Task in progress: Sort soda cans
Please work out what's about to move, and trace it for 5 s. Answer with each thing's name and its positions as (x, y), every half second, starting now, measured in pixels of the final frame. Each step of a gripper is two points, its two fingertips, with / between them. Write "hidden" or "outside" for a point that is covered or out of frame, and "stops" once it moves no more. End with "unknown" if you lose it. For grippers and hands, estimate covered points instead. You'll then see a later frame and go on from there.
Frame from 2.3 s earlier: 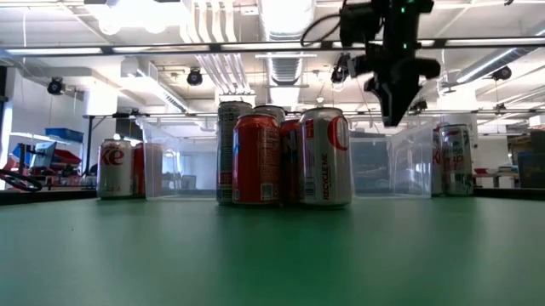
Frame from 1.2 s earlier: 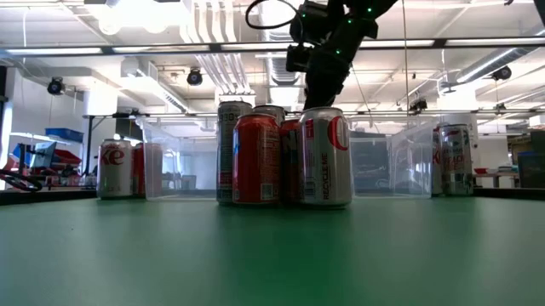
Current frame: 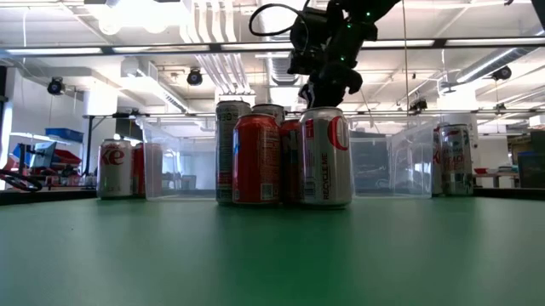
black robot gripper: (300, 133)/(313, 139) (300, 134)/(310, 137) (301, 134)/(307, 136) (301, 134)/(309, 137) (302, 135)/(309, 138) (301, 134)/(308, 136) (299, 132)/(309, 135) (299, 131)/(310, 135) (300, 121)/(307, 123) (287, 100)/(290, 105) (263, 98)/(267, 107)

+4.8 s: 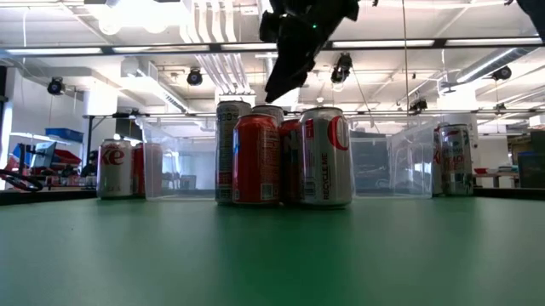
tall slim silver tea can: (268, 153) (268, 153) (265, 153) (266, 153) (268, 152) (268, 99) (269, 39) (276, 104) (272, 148) hidden hidden
silver Diet Coke can: (325, 157) (325, 157) (328, 157) (328, 157) (328, 157) (332, 157) (336, 156) stops
black robot gripper: (265, 91)/(267, 103) (261, 109)/(267, 114) (260, 107)/(265, 111) (259, 119)/(266, 119) (259, 122)/(268, 119) (268, 65)/(278, 68) (278, 0)/(290, 9) (272, 75)/(284, 79) (266, 121)/(278, 123) (254, 117)/(266, 123) (235, 95)/(247, 107)

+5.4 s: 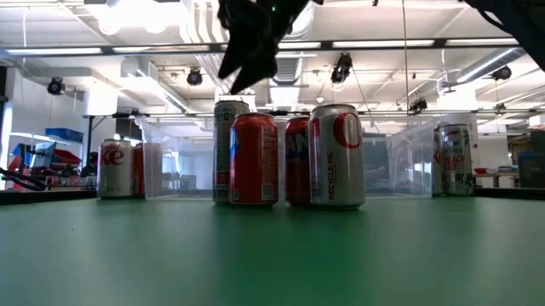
tall silver can with red band: (231, 153) (231, 153) (230, 144) (258, 60) (304, 89) (295, 132) hidden hidden hidden hidden hidden
black robot gripper: (221, 78)/(232, 94) (218, 122)/(239, 126) (218, 123)/(238, 122) (253, 34)/(274, 43) (298, 71)/(319, 66) (289, 114)/(307, 109) (293, 137)/(309, 134) (291, 139)/(310, 136) (300, 122)/(321, 120) (347, 97)/(370, 95) (388, 105)/(417, 103)

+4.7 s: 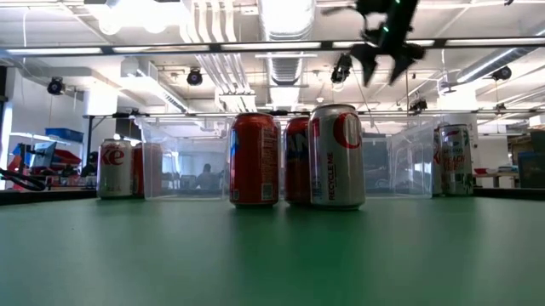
slim silver can: (420, 162) (420, 162) (420, 162) (420, 162) (420, 162) (420, 162) (420, 162) (420, 162) (397, 142) (360, 108) (323, 101)
black robot gripper: (365, 87)/(390, 85) (395, 113)/(428, 110) (398, 117)/(433, 115) (407, 117)/(439, 113) (404, 126)/(438, 122) (404, 135)/(439, 130) (404, 142)/(435, 137) (404, 144)/(431, 139) (384, 122)/(409, 120) (351, 86)/(372, 87) (316, 76)/(337, 80)

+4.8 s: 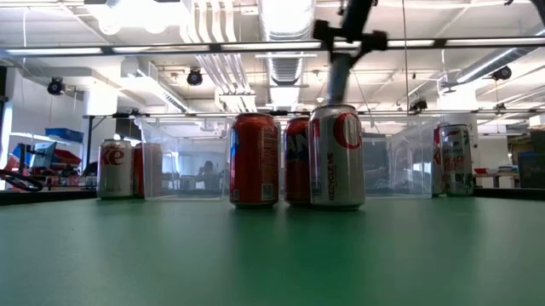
slim silver can: (337, 88) (302, 119) (279, 150) hidden hidden hidden hidden hidden hidden hidden hidden
black robot gripper: (330, 64)/(350, 68) (294, 94)/(316, 98) (269, 126)/(293, 129) (263, 136)/(289, 139) (260, 129)/(288, 134) (276, 100)/(302, 105) (350, 80)/(379, 75) (402, 96)/(437, 87) (430, 112)/(470, 108) (435, 126)/(477, 124) (434, 143)/(474, 141)

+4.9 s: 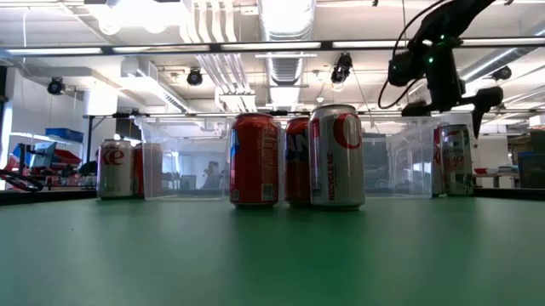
slim silver peach tea can: (456, 160) (456, 160) (440, 105) (365, 96) (303, 95) (300, 125) hidden hidden hidden hidden hidden
black robot gripper: (434, 142)/(476, 139) (434, 147)/(468, 145) (426, 90)/(451, 87) (355, 78)/(380, 78) (298, 74)/(322, 77) (291, 104)/(315, 108) (288, 133)/(312, 135) (283, 140)/(312, 142) (276, 120)/(301, 125) (267, 81)/(283, 90) (262, 58)/(272, 70)

